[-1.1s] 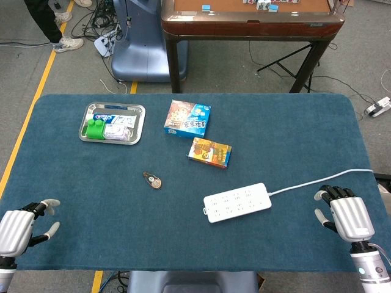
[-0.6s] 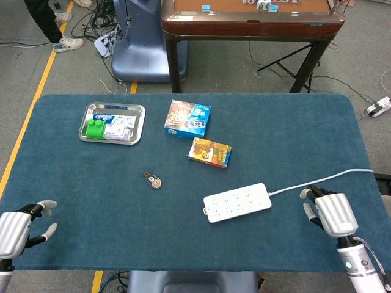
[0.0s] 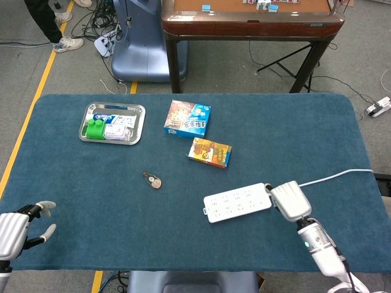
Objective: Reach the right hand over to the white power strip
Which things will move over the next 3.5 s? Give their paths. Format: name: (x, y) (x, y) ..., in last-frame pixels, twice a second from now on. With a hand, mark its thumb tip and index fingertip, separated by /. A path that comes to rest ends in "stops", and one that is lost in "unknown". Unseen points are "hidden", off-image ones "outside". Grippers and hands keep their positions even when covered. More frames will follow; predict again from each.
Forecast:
right robot hand: (274, 201)/(268, 193) (267, 200)/(261, 193) (264, 201)/(258, 194) (264, 201)/(258, 195) (264, 201)/(258, 194) (277, 200)/(270, 192) (305, 201)/(298, 192) (319, 205)/(315, 194)

